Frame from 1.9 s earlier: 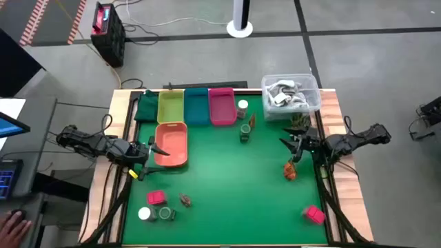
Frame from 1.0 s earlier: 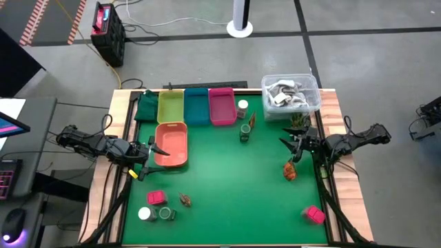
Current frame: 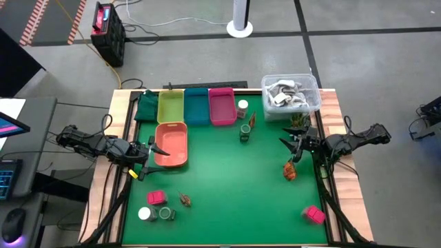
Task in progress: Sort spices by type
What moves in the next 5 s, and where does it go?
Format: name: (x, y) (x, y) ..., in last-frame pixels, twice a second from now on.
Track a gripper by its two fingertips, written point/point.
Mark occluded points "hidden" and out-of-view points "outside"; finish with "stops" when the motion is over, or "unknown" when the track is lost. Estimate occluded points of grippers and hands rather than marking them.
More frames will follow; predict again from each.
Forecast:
small brown spice packet: (185, 200) (185, 200) (185, 200) (185, 200) (185, 200) (185, 200) (185, 200) (185, 200) (188, 196) (194, 185) (200, 155)
robot's left gripper: (170, 157)/(166, 170) (170, 154)/(167, 168) (170, 152)/(168, 166) (170, 148)/(168, 161) (174, 145)/(174, 159) (183, 160)/(181, 175) (187, 180)/(182, 194) (187, 186)/(181, 201) (186, 190)/(183, 198) (185, 189)/(185, 189) (194, 148)/(194, 148)
robot's right gripper: (280, 138)/(283, 128) (280, 138)/(283, 128) (280, 138)/(283, 128) (280, 136)/(283, 127) (281, 135)/(284, 126) (275, 138)/(279, 129) (262, 134)/(268, 124) (254, 139)/(260, 129) stops

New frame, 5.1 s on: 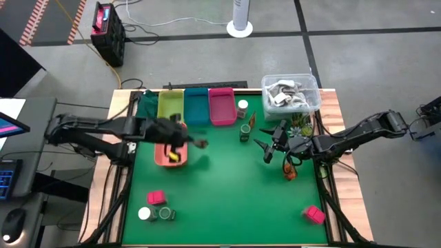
small brown spice packet: (201, 143) (193, 112) (192, 99) (196, 100) (195, 101) hidden hidden (193, 101) stops
robot's left gripper: (194, 138)/(194, 138) (182, 101)/(182, 101) (187, 95)/(187, 95) (193, 95)/(193, 95) (192, 95)/(192, 96) (189, 85)/(193, 92) (204, 105)/(206, 114) (225, 117)/(228, 126) (245, 118)/(248, 127) (252, 109)/(257, 117) (251, 113)/(254, 120)
robot's right gripper: (254, 139)/(259, 129) (253, 141)/(258, 131) (253, 141)/(258, 131) (253, 142)/(258, 132) (253, 143)/(257, 132) (253, 143)/(257, 132) (253, 140)/(258, 130) (260, 141)/(265, 131) (273, 129)/(280, 120) (279, 129)/(287, 120) (279, 127)/(287, 118)

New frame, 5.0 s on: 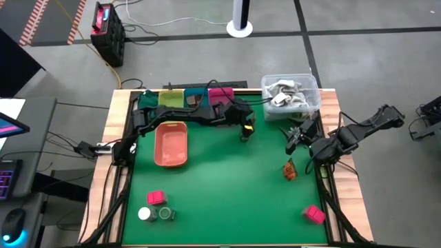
orange spice packet: (252, 121) (254, 122) (254, 112) (223, 112) (211, 110) (198, 107) (196, 108) stops
robot's left gripper: (251, 113)/(254, 120) (254, 117)/(254, 117) (252, 105)/(252, 105) (225, 103)/(225, 103) (212, 99)/(212, 99) (198, 102)/(198, 102) (194, 104)/(194, 104) (190, 106)/(191, 108) (191, 102)/(194, 109) (190, 101)/(193, 106) (190, 101)/(194, 105)
robot's right gripper: (279, 127)/(287, 118) (278, 124)/(287, 115) (278, 125)/(286, 116) (275, 126)/(284, 117) (273, 128)/(281, 119) (267, 128)/(275, 119) (265, 130)/(273, 120) (265, 130)/(273, 120) (265, 130)/(273, 120) (265, 130)/(273, 120) (263, 127)/(271, 117)

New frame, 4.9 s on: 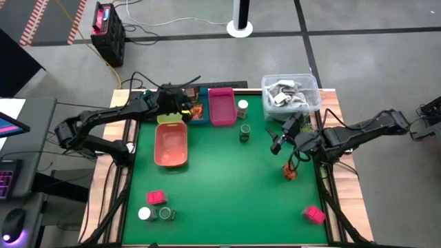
orange spice packet: (196, 111) (196, 111) (197, 113) (197, 113) (199, 114) (200, 114) (199, 106) (204, 102) (204, 105) (204, 108) (209, 110)
robot's left gripper: (189, 100)/(193, 105) (196, 105)/(200, 108) (197, 109)/(201, 112) (197, 109)/(201, 112) (198, 117)/(199, 118) (204, 112)/(204, 112) (206, 99)/(206, 99) (208, 110)/(208, 111) (208, 114)/(208, 115) (207, 112)/(208, 113) (210, 116)/(210, 118)
robot's right gripper: (265, 127)/(272, 118) (263, 124)/(270, 114) (261, 121)/(268, 110) (260, 119)/(267, 109) (260, 120)/(267, 109) (260, 120)/(267, 109) (260, 123)/(266, 112) (235, 121)/(241, 111) (214, 115)/(220, 105) (210, 115)/(216, 105) (213, 111)/(213, 111)

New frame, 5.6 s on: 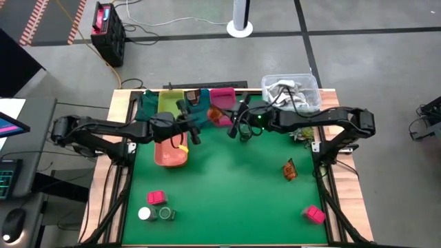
orange spice packet: (215, 114) (214, 125) (212, 127) (212, 126) (205, 115) (199, 106) (197, 105) (196, 104) stops
robot's left gripper: (206, 110)/(210, 119) (208, 110)/(210, 119) (210, 117)/(211, 123) (210, 120)/(210, 120) (203, 105)/(203, 105) (200, 101)/(200, 101) (198, 99)/(198, 99) (197, 101)/(197, 102) (194, 98)/(197, 104) (194, 99)/(198, 106) (198, 115)/(201, 123)
robot's right gripper: (221, 110)/(221, 110) (219, 120)/(219, 120) (218, 122)/(218, 122) (217, 124)/(218, 120) (227, 123)/(231, 110) (226, 129)/(230, 116) (226, 137)/(229, 124) (226, 140)/(228, 127) (226, 141)/(229, 127) (243, 141)/(246, 129) (278, 162)/(285, 152)

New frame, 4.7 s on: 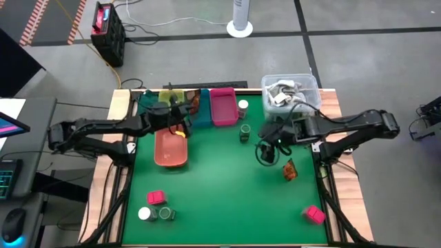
orange spice packet: (290, 170) hidden hidden hidden hidden hidden (247, 149) (242, 147) stops
robot's left gripper: (197, 107)/(201, 115) (200, 115)/(202, 123) (201, 114)/(204, 122) (206, 130)/(206, 138) (210, 136)/(210, 145) (230, 137)/(230, 145) (244, 138)/(244, 146) (248, 137)/(247, 146) (248, 138)/(247, 145) (246, 142)/(246, 142) (243, 139)/(243, 139)
robot's right gripper: (256, 147)/(260, 135) (288, 167)/(296, 158) (292, 174)/(301, 166) (295, 172)/(298, 169) (284, 160)/(284, 160) (264, 152)/(265, 152) (255, 150)/(255, 150) (251, 146)/(251, 146) (248, 144)/(248, 144) (247, 145)/(248, 142) (248, 147)/(251, 138)

